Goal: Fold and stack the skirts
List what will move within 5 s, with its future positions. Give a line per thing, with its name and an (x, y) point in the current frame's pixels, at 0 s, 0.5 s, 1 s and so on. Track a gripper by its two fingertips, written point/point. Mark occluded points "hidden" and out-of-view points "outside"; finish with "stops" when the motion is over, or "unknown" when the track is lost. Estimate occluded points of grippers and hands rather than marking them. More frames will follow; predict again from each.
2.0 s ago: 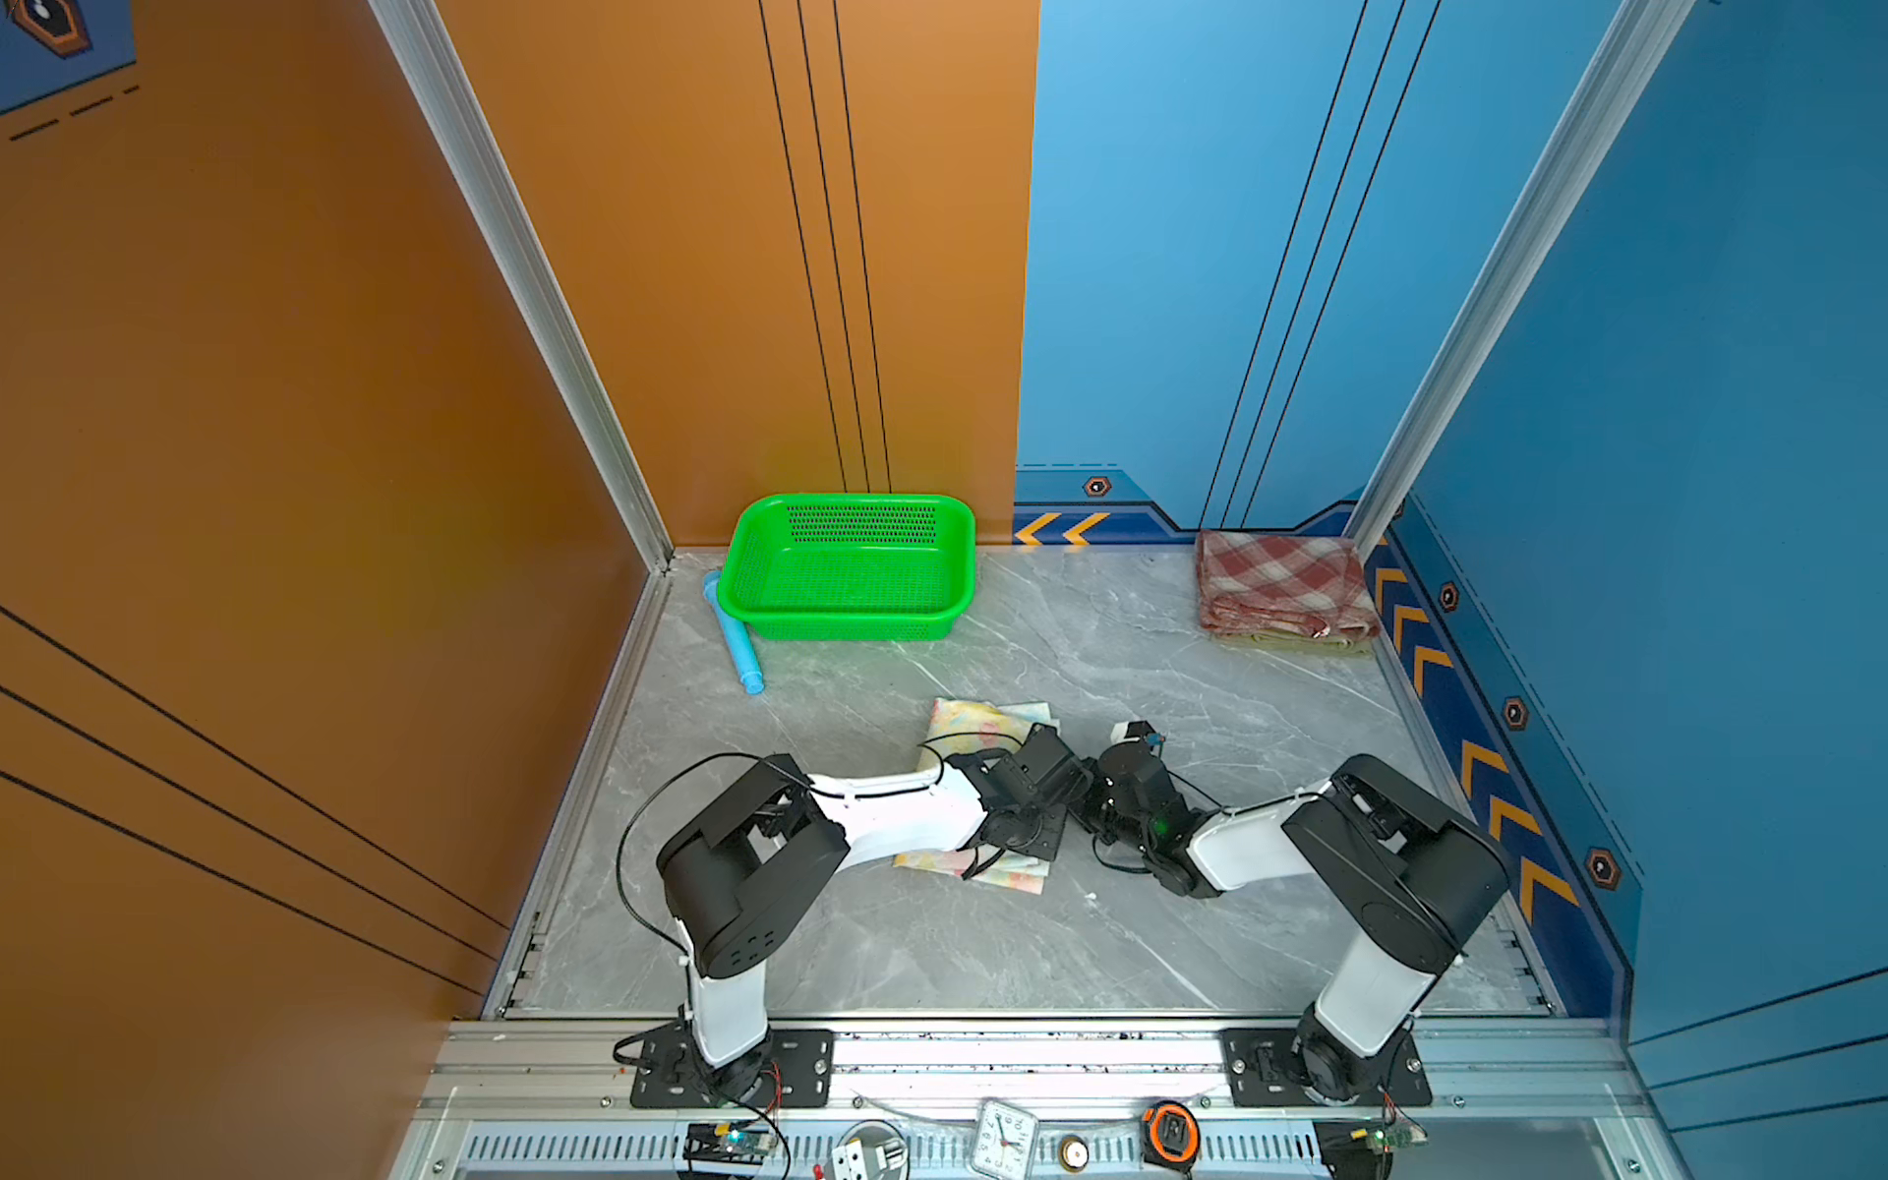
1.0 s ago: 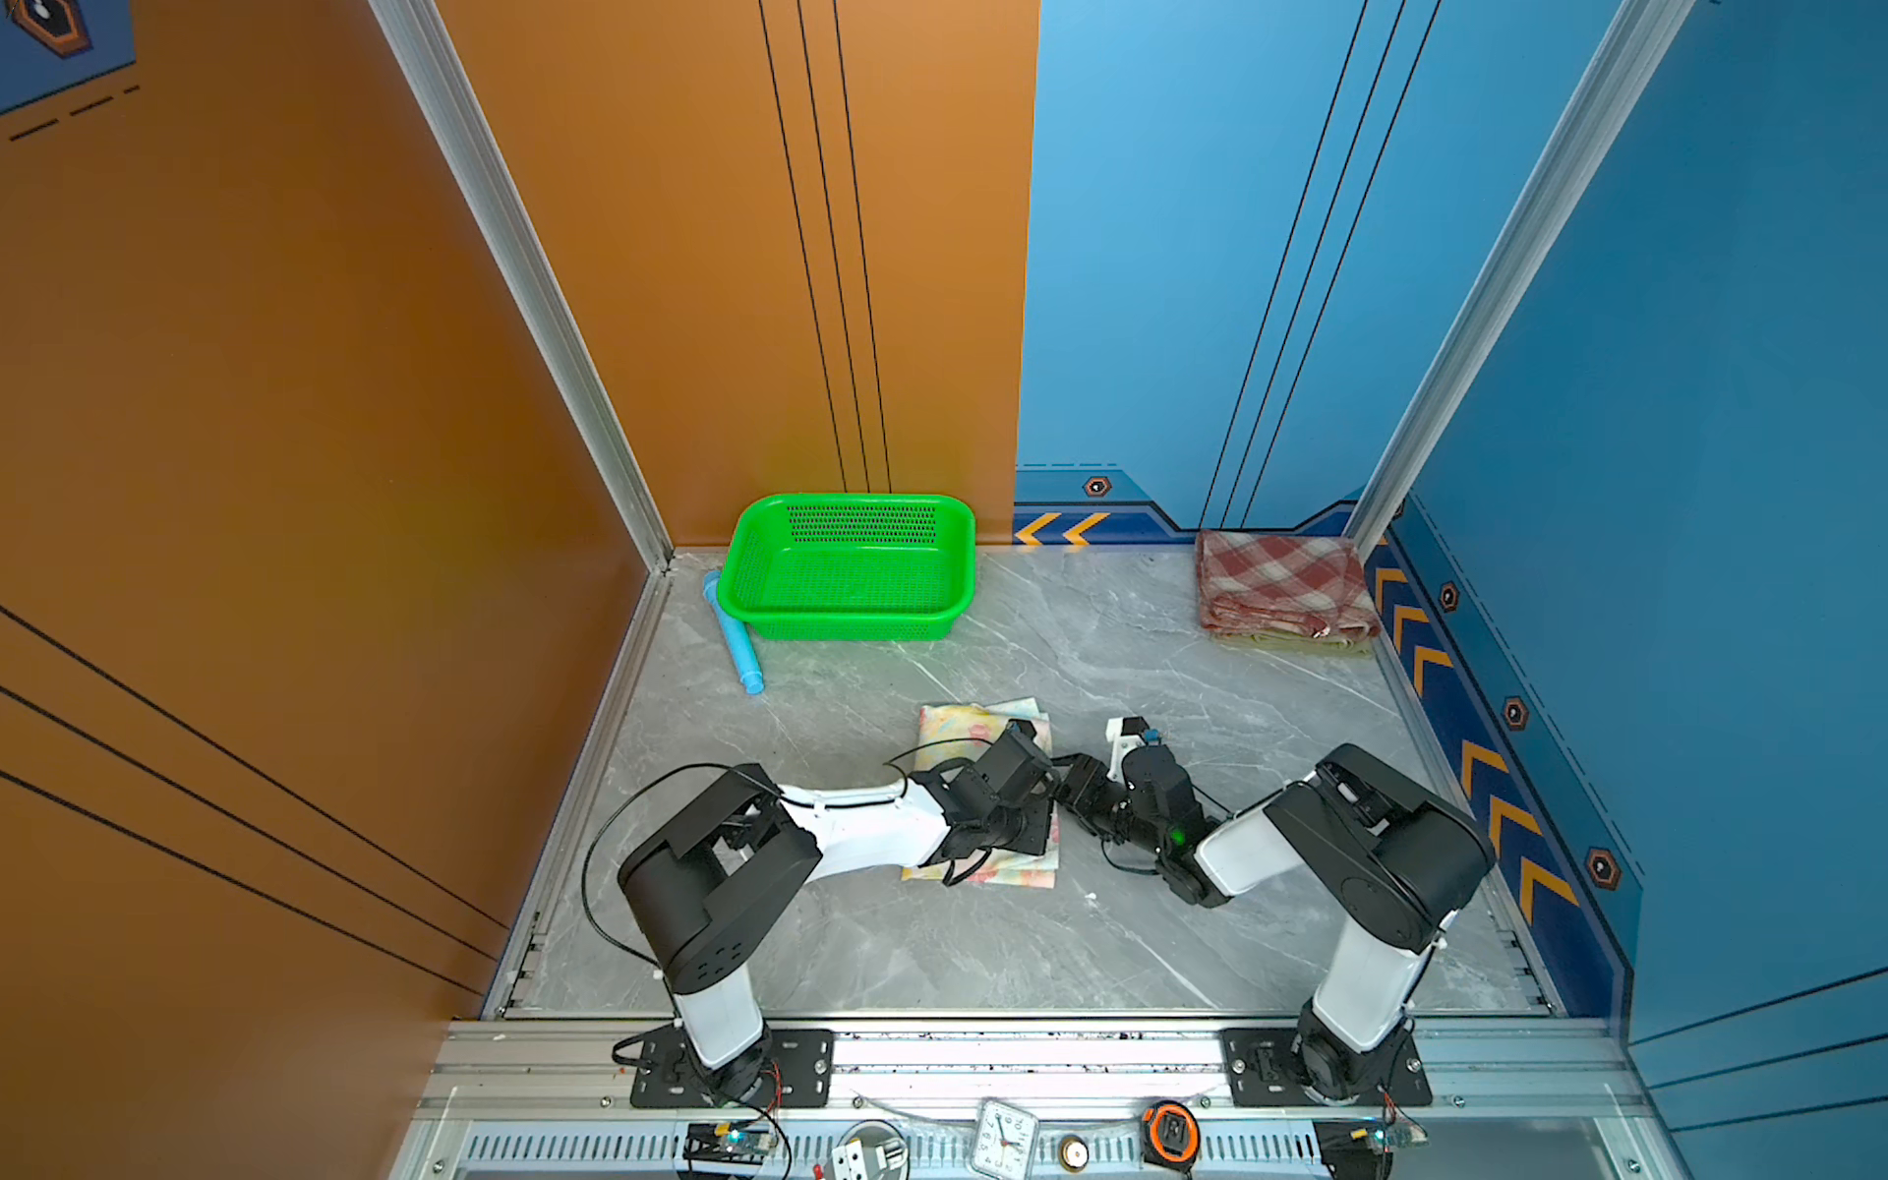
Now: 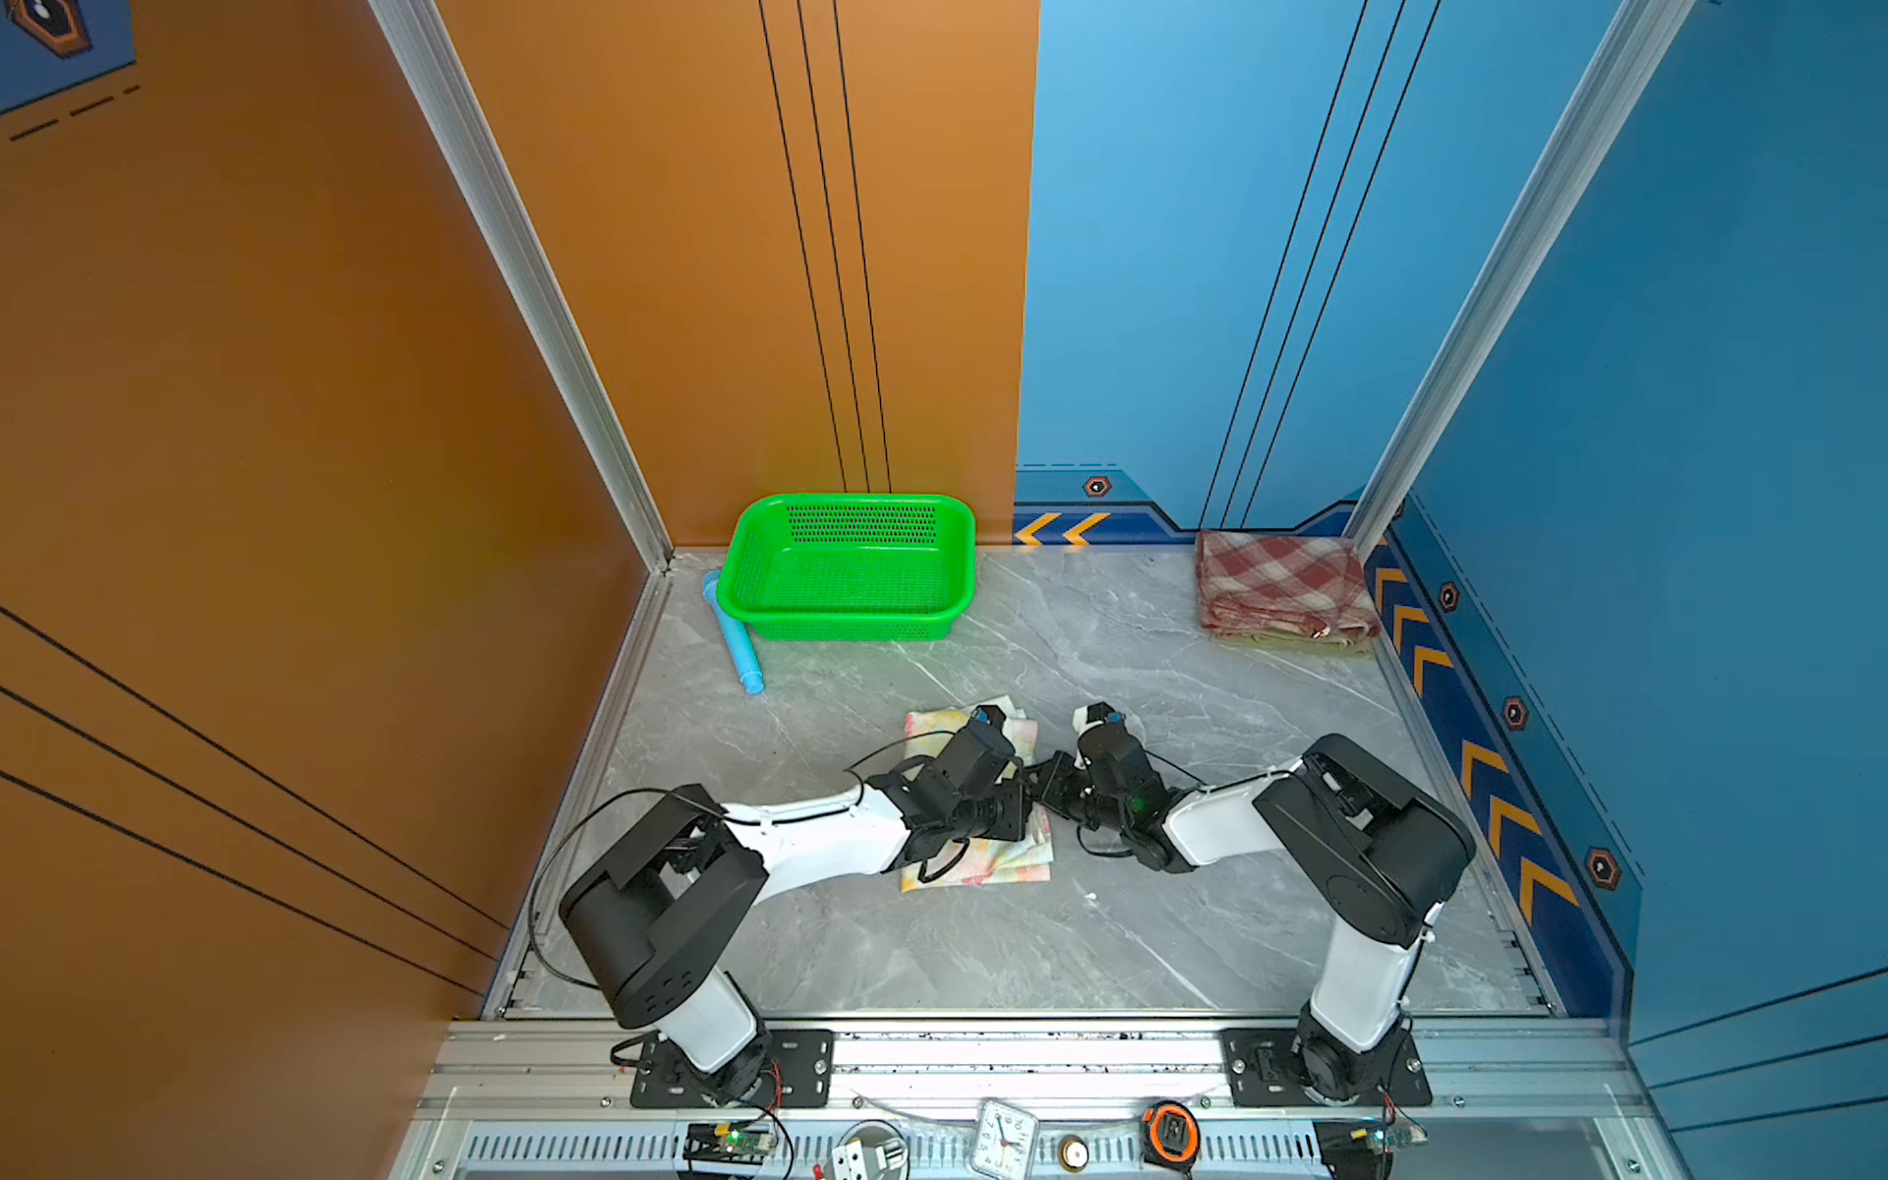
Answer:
robot's left gripper: (1013, 804)/(1031, 805) (961, 742)/(988, 740) (940, 747)/(966, 745) (917, 759)/(940, 757) (922, 791)/(946, 789) (942, 839)/(967, 841) (933, 781)/(963, 779) (943, 731)/(968, 728) (920, 721)/(947, 717) (915, 775)/(941, 772) (883, 750)/(913, 743)

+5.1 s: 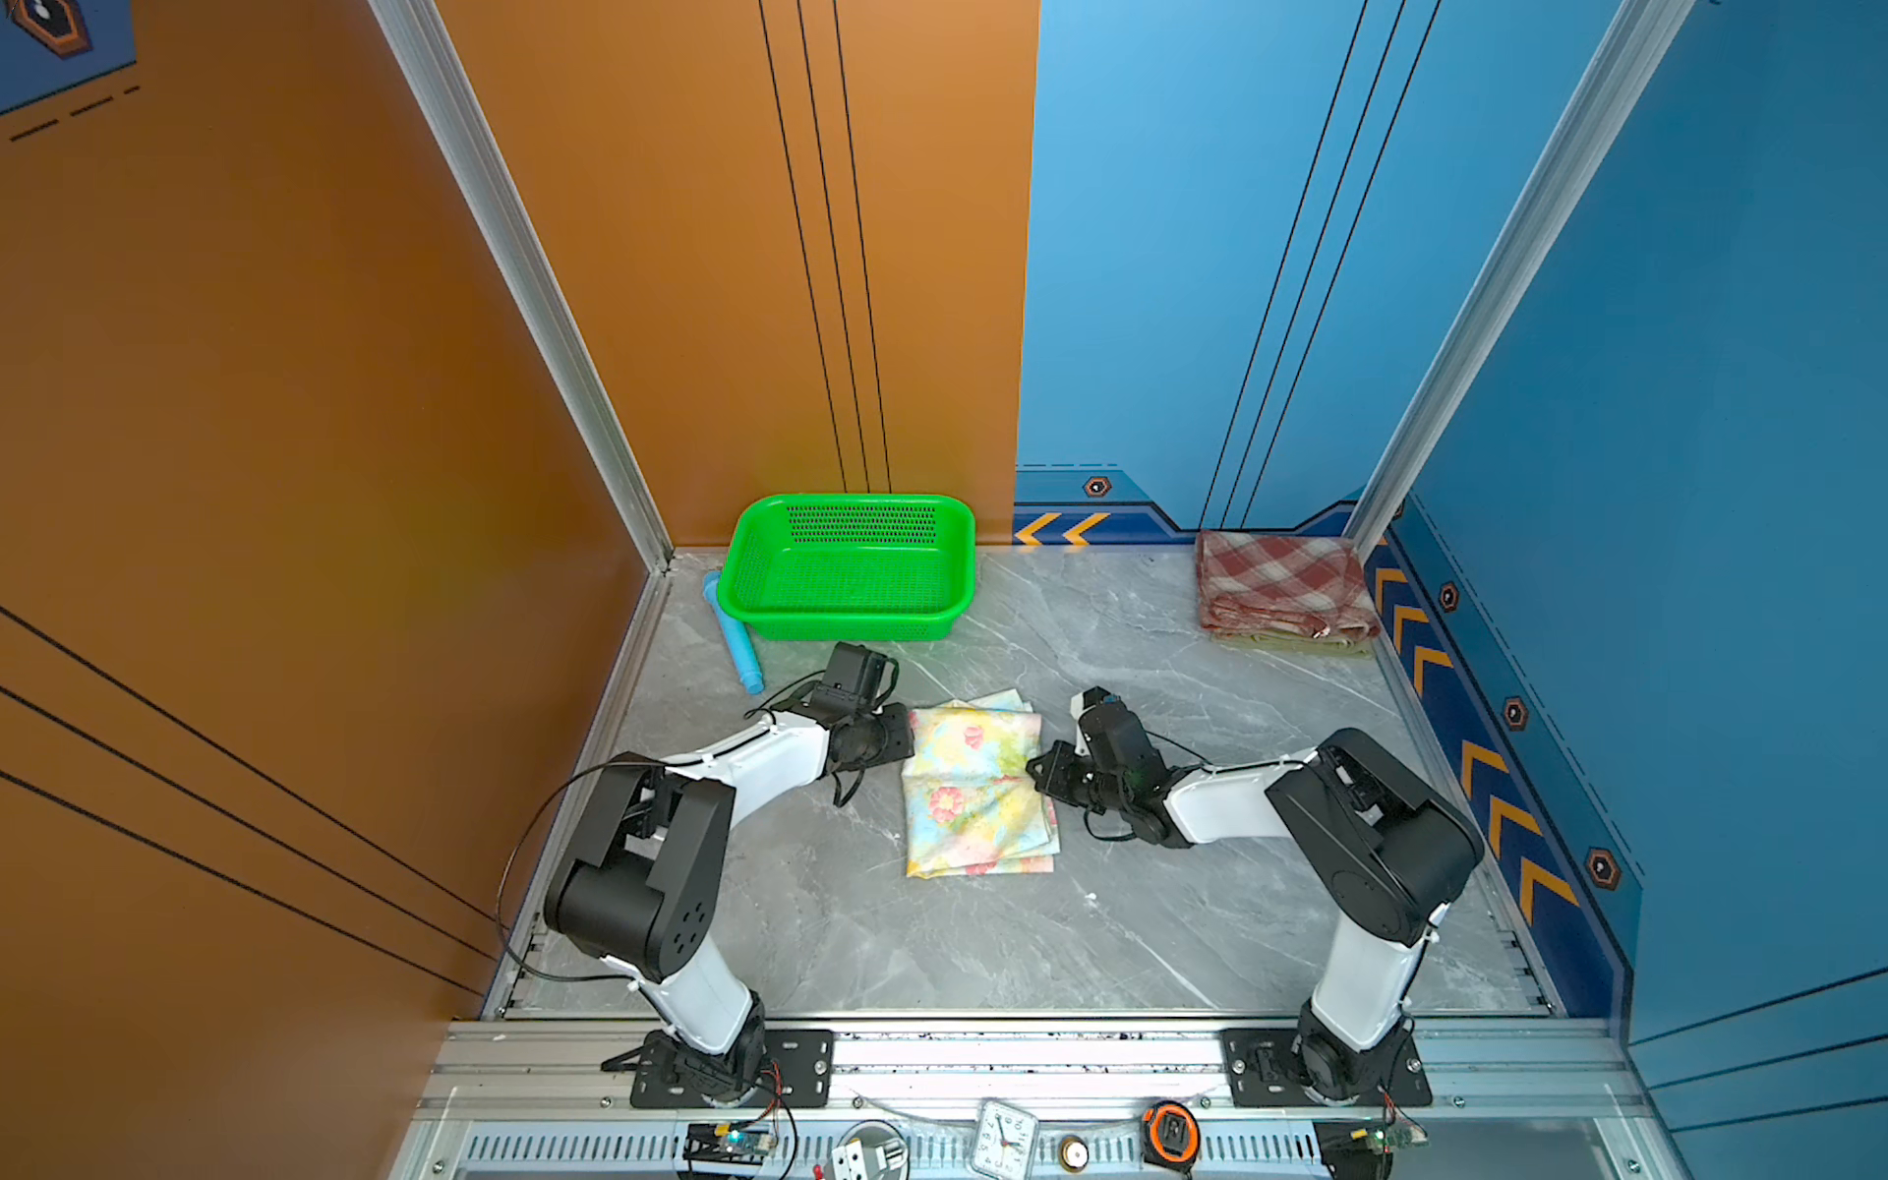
pastel floral skirt: (979, 788) (981, 780) (987, 774) (991, 775) (993, 772) (1030, 739) (1089, 687) (1148, 634) (1191, 602) (1223, 582) (1256, 562)
robot's left gripper: (885, 745)/(914, 738) (930, 732)/(952, 728) (957, 719)/(958, 718) (956, 720)/(958, 719) (955, 719)/(957, 719) (955, 711)/(957, 710) (956, 702)/(988, 698) (919, 608)/(991, 617) (940, 648)/(1010, 672) stops
robot's right gripper: (1032, 770)/(1034, 771) (1037, 768)/(1039, 768) (1038, 756)/(1063, 766) (1040, 720)/(1088, 734) (1016, 713)/(1053, 720) (1009, 719)/(1015, 720) (1040, 723)/(1042, 724) (1167, 583)/(1169, 584) (1262, 498)/(1263, 500) (1301, 481)/(1301, 484) (1336, 497)/(1336, 499)

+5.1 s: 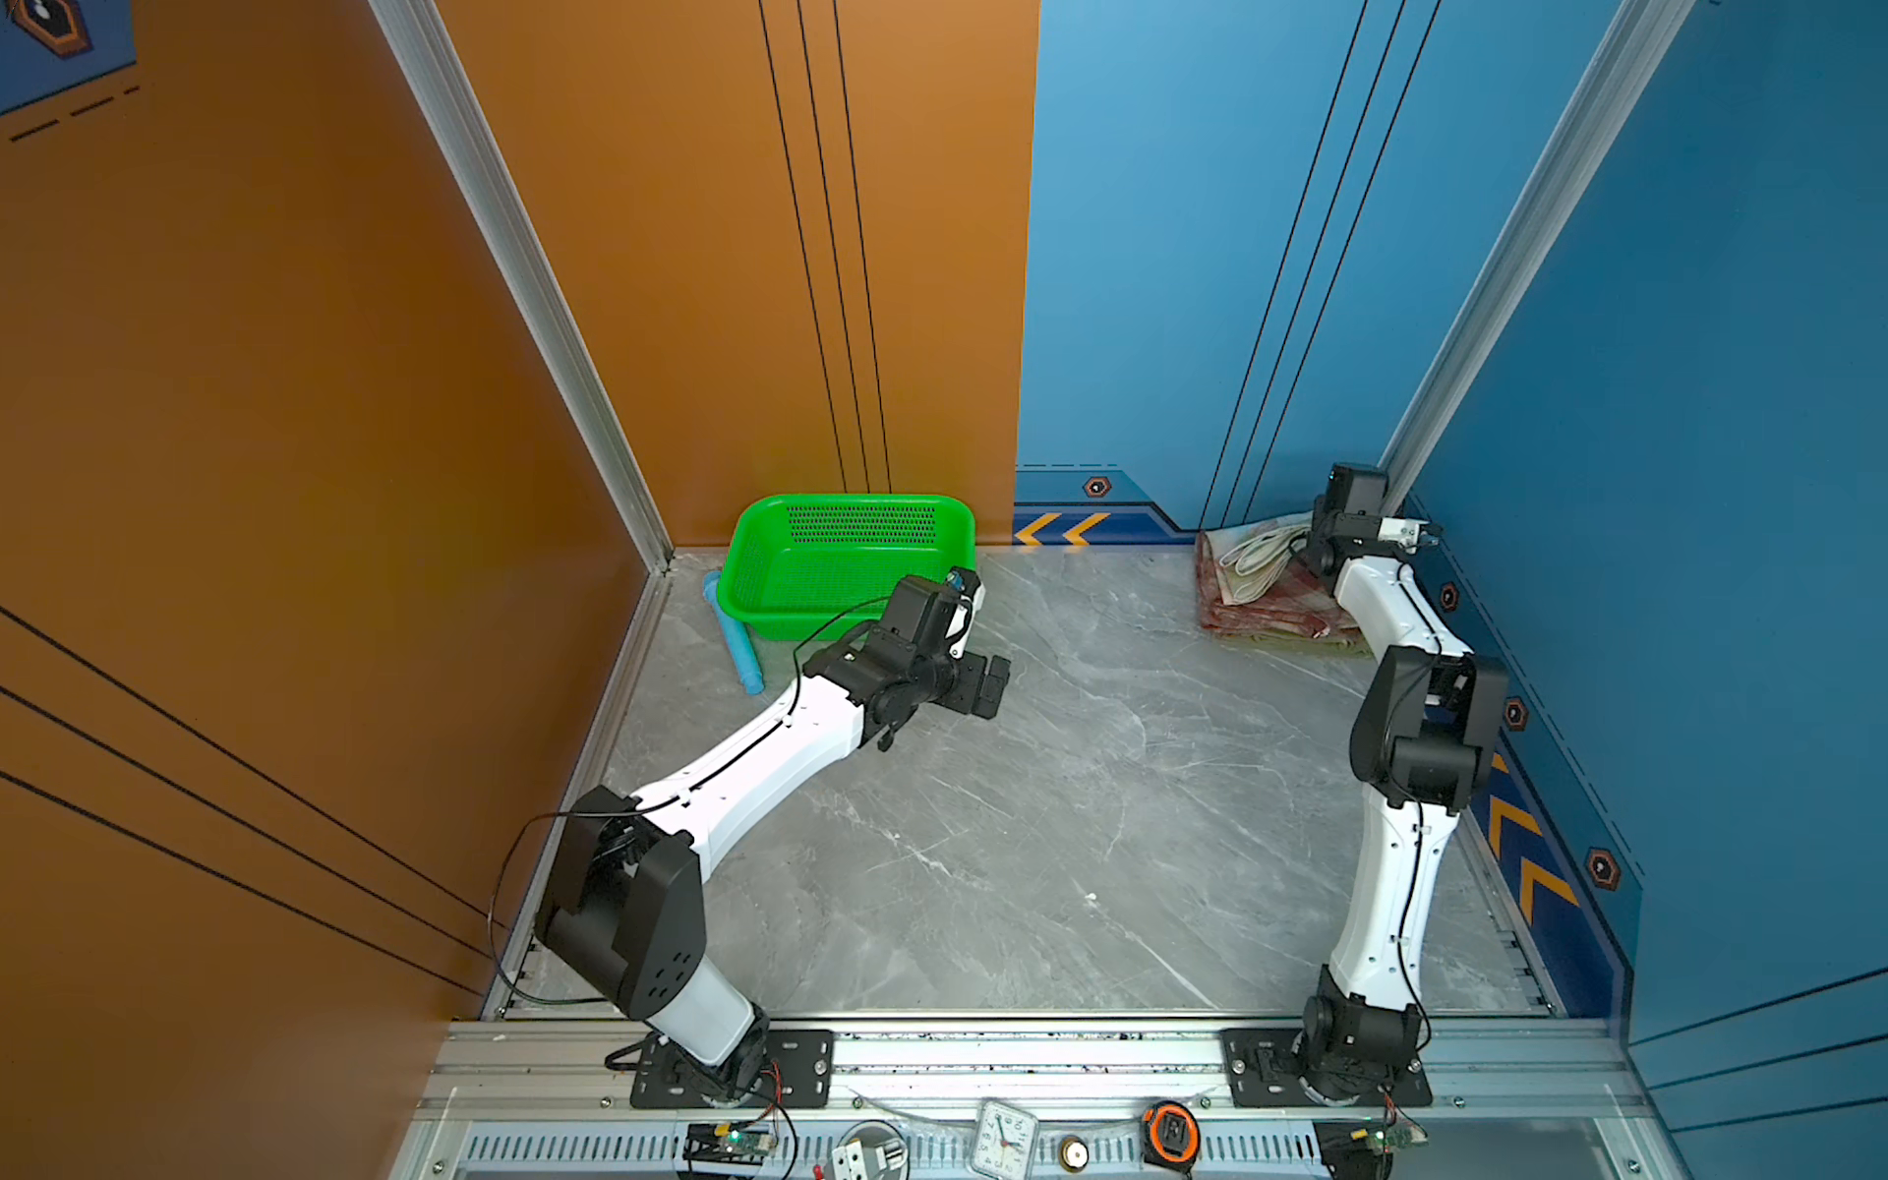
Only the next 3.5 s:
robot's left gripper: (941, 656)/(1006, 678) (946, 657)/(1011, 681) (880, 649)/(953, 663) (706, 712)/(781, 691) (695, 735)/(767, 718) (725, 720)/(794, 709) stops
robot's right gripper: (1342, 514)/(1341, 517) (1337, 541)/(1340, 587) (1339, 604)/(1371, 665) (1306, 655)/(1374, 701) (1264, 735)/(1341, 757) (1234, 717)/(1308, 729) (1237, 697)/(1310, 710) (1238, 697)/(1311, 711)

